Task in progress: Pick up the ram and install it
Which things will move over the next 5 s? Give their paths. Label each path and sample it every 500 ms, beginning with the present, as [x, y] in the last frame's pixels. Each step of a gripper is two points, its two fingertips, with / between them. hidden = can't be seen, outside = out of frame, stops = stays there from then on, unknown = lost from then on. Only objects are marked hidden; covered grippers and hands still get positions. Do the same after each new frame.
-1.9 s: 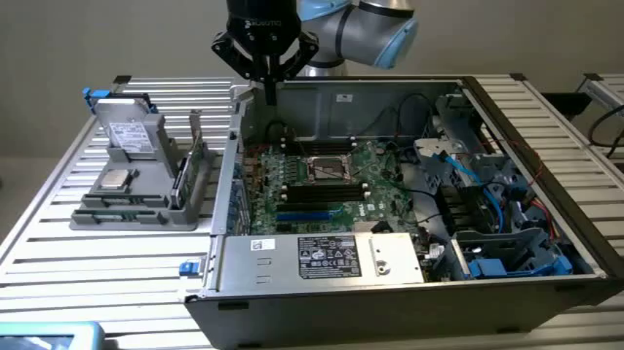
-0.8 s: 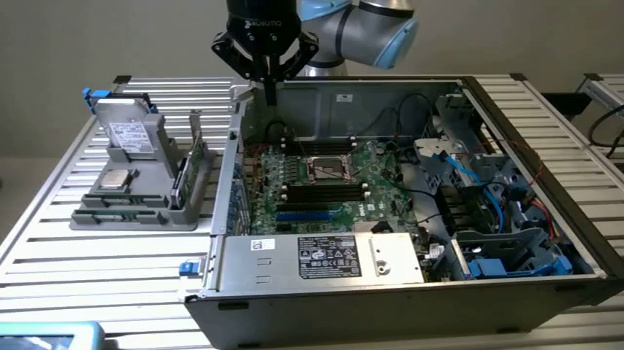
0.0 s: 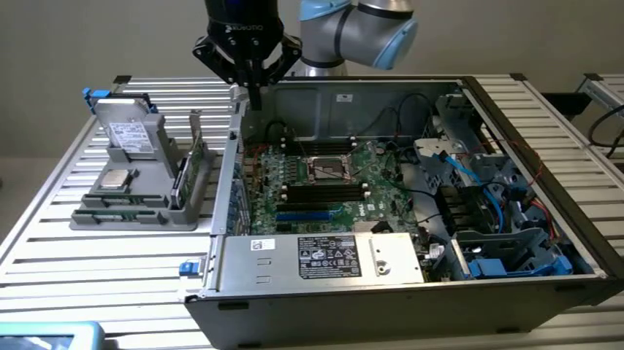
gripper: [258, 107]/[257, 107] [241, 109]/[241, 109] [224, 111]/[223, 111] [207, 113]/[207, 113] [191, 115]/[190, 115] [175, 117]/[175, 117] [162, 119]/[161, 119] [148, 122]/[148, 122] [136, 124]/[136, 124] [126, 127]/[126, 127] [117, 131]/[117, 131]

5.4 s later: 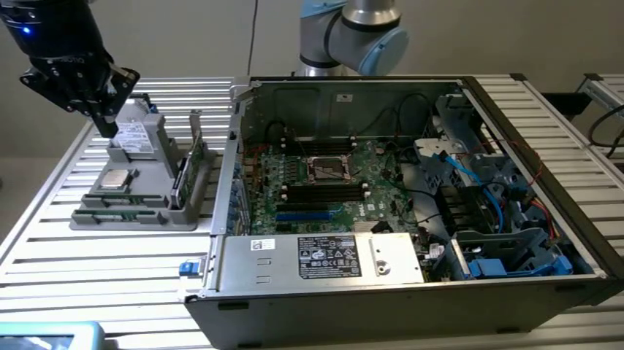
gripper: [111, 134]/[111, 134] [104, 137]/[104, 137] [98, 141]/[97, 141] [98, 143]/[97, 143] [98, 145]/[97, 145] [99, 147]/[98, 147] [99, 148]/[99, 148] stops

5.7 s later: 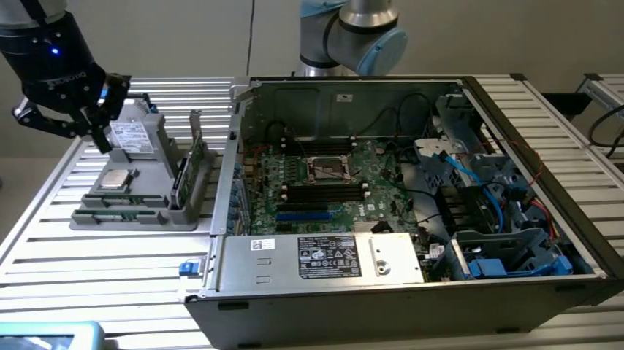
gripper: [105, 149]/[104, 149] [105, 149]/[105, 149] [105, 149]/[105, 149] [105, 149]/[105, 149] [105, 149]/[105, 149] [105, 149]/[105, 149] [105, 149]/[105, 149] [106, 149]/[105, 150] [102, 149]/[102, 150] [103, 148]/[97, 156] [105, 148]/[94, 164]

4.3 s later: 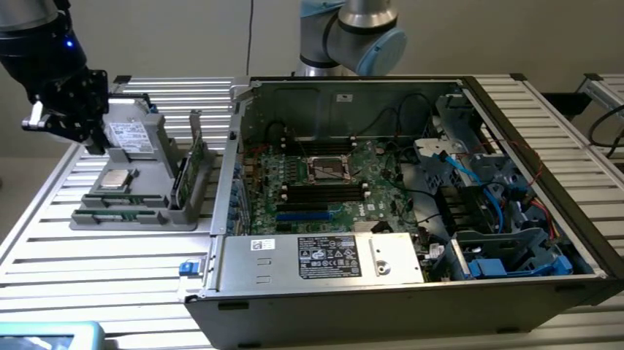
gripper: [102, 149]/[99, 152] [104, 148]/[95, 161] [107, 151]/[96, 167] [109, 155]/[99, 171] [111, 160]/[101, 175] [114, 164]/[104, 179] [116, 168]/[106, 184] [117, 174]/[107, 190] [118, 178]/[109, 194] [119, 184]/[110, 200] [121, 188]/[112, 204]

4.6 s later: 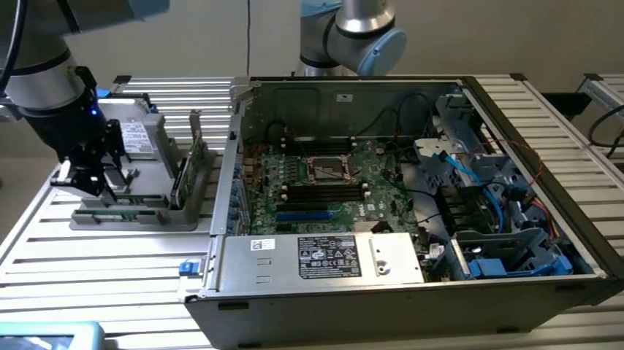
gripper: [120, 185]/[111, 201] [122, 189]/[113, 205] [124, 193]/[115, 208] [124, 197]/[116, 213] [125, 200]/[117, 216] [128, 203]/[119, 219] [129, 206]/[121, 222] [129, 207]/[121, 223] [129, 206]/[121, 222] [129, 207]/[121, 222] [126, 211]/[124, 217]

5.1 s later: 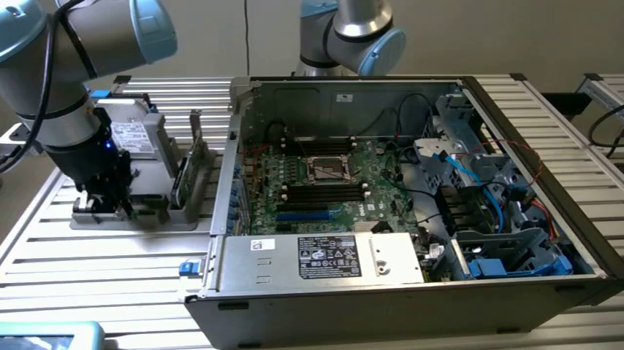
green RAM stick: [117, 216] [112, 211] [107, 206] [102, 200] [96, 195] [89, 188] [85, 180] [83, 172] [87, 166] [91, 160] [94, 157]
gripper: [125, 211]/[123, 215] [119, 205]/[118, 207] [115, 201]/[114, 203] [111, 199]/[110, 200] [105, 194]/[104, 196] [100, 187]/[99, 188] [94, 177]/[93, 179] [95, 170]/[94, 172] [99, 164]/[98, 166] [104, 158]/[103, 160] [108, 152]/[107, 153]

